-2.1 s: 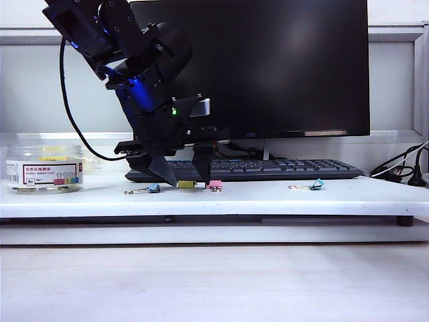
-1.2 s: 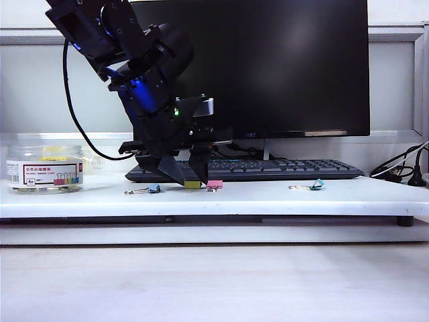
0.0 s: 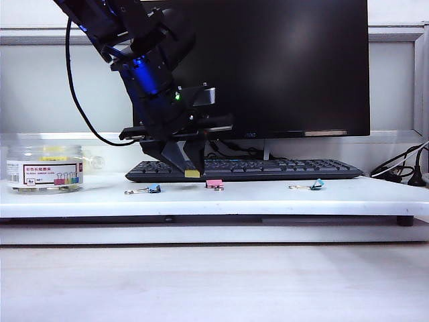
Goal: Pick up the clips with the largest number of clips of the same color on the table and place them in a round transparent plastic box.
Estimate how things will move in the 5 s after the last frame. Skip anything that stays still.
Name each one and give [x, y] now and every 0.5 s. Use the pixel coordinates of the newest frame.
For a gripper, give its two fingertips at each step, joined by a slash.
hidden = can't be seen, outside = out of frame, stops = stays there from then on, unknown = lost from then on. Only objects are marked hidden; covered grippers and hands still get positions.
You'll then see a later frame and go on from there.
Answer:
yellow binder clip: [192, 173] [177, 154] [133, 125] [89, 113] [58, 127] [38, 137] [46, 148] [34, 188] stops
robot's left gripper: [188, 172]/[201, 172] [175, 154]/[188, 154] [131, 125]/[143, 127] [79, 98]/[92, 101] [47, 120]/[60, 124] [34, 136]/[48, 139] [44, 131]/[61, 133] [44, 136]/[63, 139] [45, 93]/[66, 93] outside/[20, 5] outside

